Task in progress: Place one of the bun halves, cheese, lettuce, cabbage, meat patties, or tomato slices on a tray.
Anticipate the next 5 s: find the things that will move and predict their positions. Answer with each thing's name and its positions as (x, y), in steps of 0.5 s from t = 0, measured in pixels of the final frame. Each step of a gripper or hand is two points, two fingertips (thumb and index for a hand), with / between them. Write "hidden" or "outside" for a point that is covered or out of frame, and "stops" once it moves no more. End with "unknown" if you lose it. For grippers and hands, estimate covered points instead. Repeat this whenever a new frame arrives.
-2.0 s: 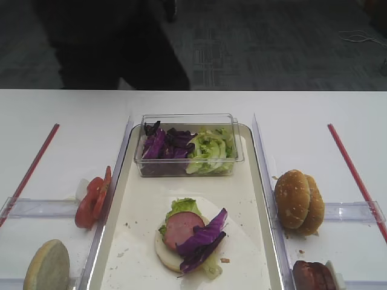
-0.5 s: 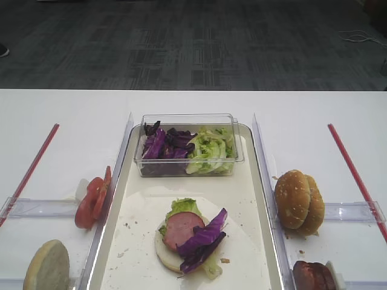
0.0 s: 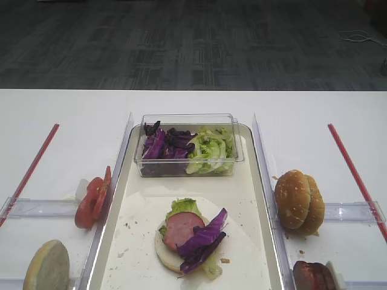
robot's right gripper: outside outside (366, 120)/outside (352, 129)/(386, 136) (304, 155)/(337, 160) (285, 163)/(315, 168) (279, 178)/(308, 183) (270, 179)/(298, 185) (257, 184)/(285, 189) (260, 193)/(287, 196) (271, 195)/(289, 197)

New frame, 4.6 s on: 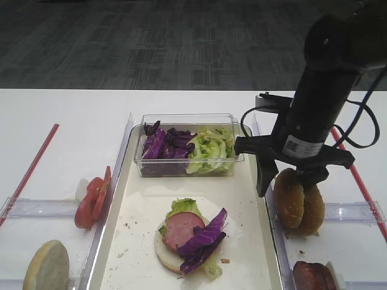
sesame bun top: (288, 198) (290, 199) (290, 199) (288, 196) (278, 175) (260, 166) (245, 161) (232, 166) (219, 180) (207, 193) (199, 203)
human hand: outside outside outside outside outside outside outside outside outside (178, 56)/(186, 60) (100, 46)/(109, 52)
robot's right gripper: (261, 193)/(287, 196) (276, 197)/(289, 198) (278, 198)/(287, 198) (276, 194)/(284, 195) (267, 171)/(275, 172) (251, 161)/(258, 162) (238, 154)/(244, 155) (209, 156)/(214, 158) (186, 167)/(189, 171) (193, 189)/(196, 193) (198, 195)/(200, 198)

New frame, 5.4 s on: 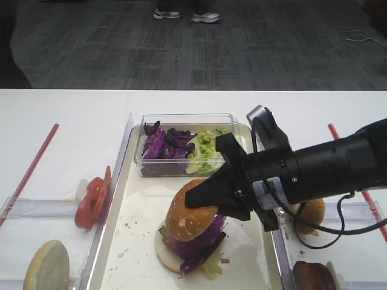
sesame bun top: (192, 210) (188, 210) (187, 219) (188, 224) (189, 226) (190, 227) (192, 227) (192, 225) (193, 224) (193, 226) (196, 226)
robot's right gripper: (190, 198)/(193, 202) (186, 200)/(188, 203) (185, 211)/(188, 214) (184, 209)/(189, 216) (180, 202)/(190, 217) (181, 207)/(193, 221) (186, 213)/(199, 225) (190, 210)/(204, 221) (198, 208)/(214, 217) (200, 214)/(217, 219) (211, 206)/(230, 208)

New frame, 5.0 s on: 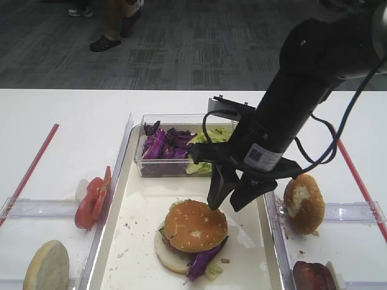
robot's right gripper: (212, 206)/(230, 207) (217, 176)/(236, 177) (223, 109)/(243, 109) (226, 98)/(246, 98) (261, 90)/(280, 88) (335, 74)/(356, 75) (354, 71)/(375, 73) (376, 85)/outside outside outside outside

